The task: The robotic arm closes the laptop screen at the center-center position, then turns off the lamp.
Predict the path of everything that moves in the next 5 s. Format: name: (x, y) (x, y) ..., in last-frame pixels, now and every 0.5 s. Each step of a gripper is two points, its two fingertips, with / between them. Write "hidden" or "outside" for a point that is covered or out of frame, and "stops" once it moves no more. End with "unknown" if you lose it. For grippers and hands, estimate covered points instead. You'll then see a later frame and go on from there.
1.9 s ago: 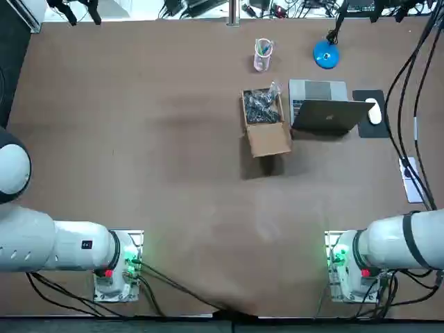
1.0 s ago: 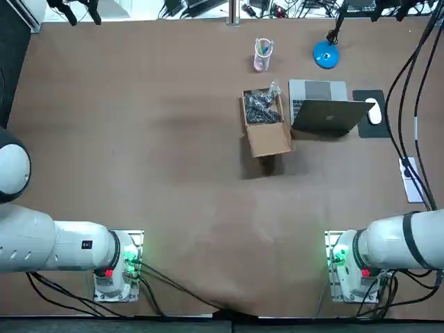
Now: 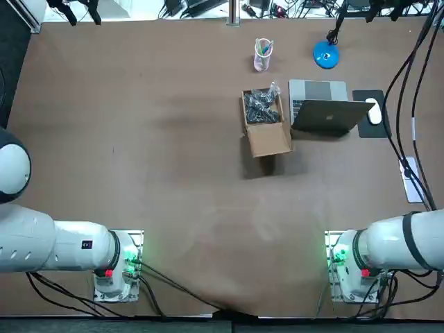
right gripper: (368, 22)/(393, 21) (366, 26)/(391, 25) (365, 53)/(391, 51) (358, 85)/(378, 84) (355, 100)/(363, 100) (349, 108)/(354, 108) (344, 117)/(348, 118) (340, 120)/(344, 120) (337, 116)/(341, 117) (334, 111)/(339, 112) (332, 103)/(336, 103)

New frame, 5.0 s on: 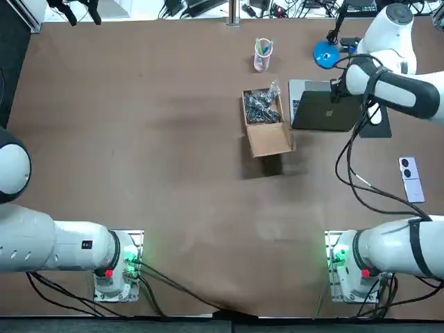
right gripper: (332, 103)/(336, 103) (330, 91)/(334, 92) (327, 85)/(331, 86) (323, 86)/(327, 86) (320, 83)/(324, 84) (319, 78)/(324, 79) (320, 69)/(324, 70) (322, 62)/(326, 63) (322, 59)/(326, 59) (319, 56)/(323, 57) (319, 55)/(323, 56)

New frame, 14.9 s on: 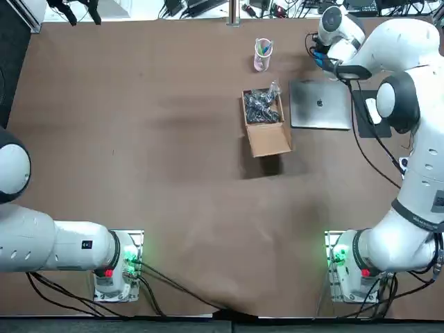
right gripper: (325, 54)/(330, 55) (322, 50)/(326, 51) (320, 49)/(324, 49) (318, 46)/(324, 47) (320, 43)/(333, 43) (326, 39)/(345, 39) (332, 35)/(357, 35) (356, 31)/(381, 29) (371, 27)/(397, 25) stops

